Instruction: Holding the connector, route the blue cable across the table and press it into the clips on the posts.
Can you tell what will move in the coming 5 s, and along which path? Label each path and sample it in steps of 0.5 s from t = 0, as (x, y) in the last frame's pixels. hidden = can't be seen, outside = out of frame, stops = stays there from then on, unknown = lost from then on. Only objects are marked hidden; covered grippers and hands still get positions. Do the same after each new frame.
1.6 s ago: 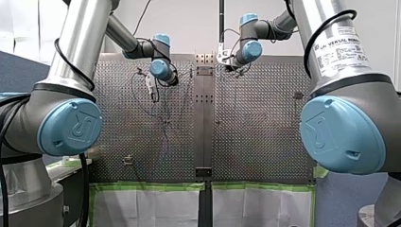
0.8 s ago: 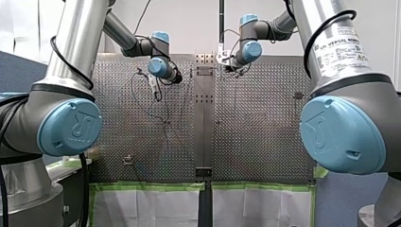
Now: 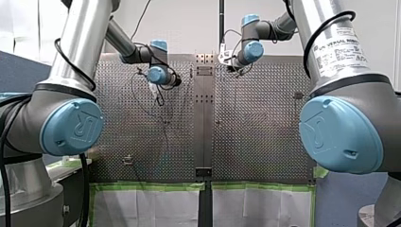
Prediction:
robot's left gripper: (179, 79) (178, 79) (179, 81) (177, 83) (173, 85) (171, 80) (177, 74) (181, 70) (186, 51) (198, 52) (206, 56)
robot's right gripper: (230, 67) (231, 60) (237, 56) (236, 57) (228, 57) (227, 63) (227, 67) (227, 69) (228, 71) stops

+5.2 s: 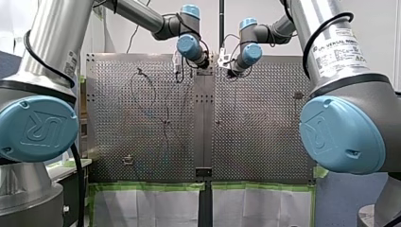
blue cable: (169, 105) (169, 105) (169, 105) (169, 105) (169, 105) (169, 105) (169, 106) (171, 106) (172, 108) (173, 110) (174, 112)
robot's left gripper: (206, 62) (202, 74) (199, 73) (201, 72) (202, 67) (204, 75) (202, 78) (202, 78) (201, 85) (202, 94) (205, 106)
robot's right gripper: (230, 74) (230, 74) (230, 75) (230, 76) (230, 76) (230, 76) (230, 76) (230, 76) (230, 82) (232, 94) (231, 105)

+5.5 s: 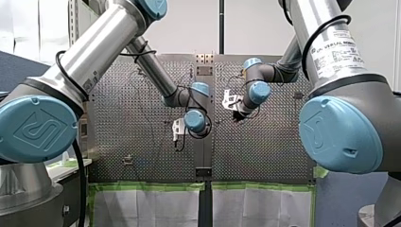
robot's left gripper: (204, 129) (208, 127) (211, 128) (209, 123) (203, 126) (206, 120) (207, 124) (207, 119) (215, 116) (229, 115) (234, 122)
robot's right gripper: (235, 117) (238, 123) (243, 122) (246, 124) (247, 116) (250, 116) (249, 117) (248, 117) (248, 118) (250, 113) (254, 116)

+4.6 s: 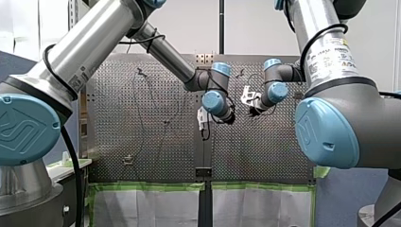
blue cable: (178, 114) (179, 114) (179, 114) (179, 114) (179, 114) (179, 114) (179, 114) (179, 112) (179, 110) (180, 108) (180, 106)
robot's left gripper: (232, 116) (234, 123) (235, 114) (234, 123) (239, 121) (238, 117) (237, 119) (237, 110) (236, 90) (237, 80) (236, 76)
robot's right gripper: (251, 112) (254, 116) (256, 117) (255, 117) (255, 116) (255, 116) (255, 116) (255, 105) (257, 87) (258, 78) (257, 71)

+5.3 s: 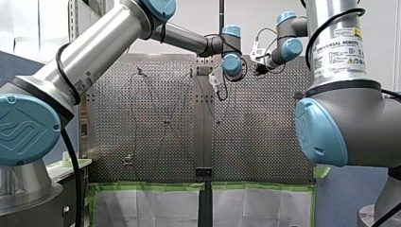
robot's left gripper: (237, 74) (232, 74) (231, 76) (232, 77) (233, 80) (233, 76) (223, 70) (218, 58) (212, 47) (209, 60) (210, 78)

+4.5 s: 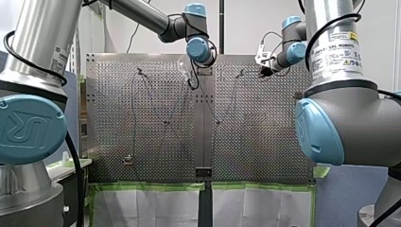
robot's left gripper: (209, 60) (210, 78) (207, 87) (203, 96) (199, 104) (194, 111) (187, 118) (180, 126) stops

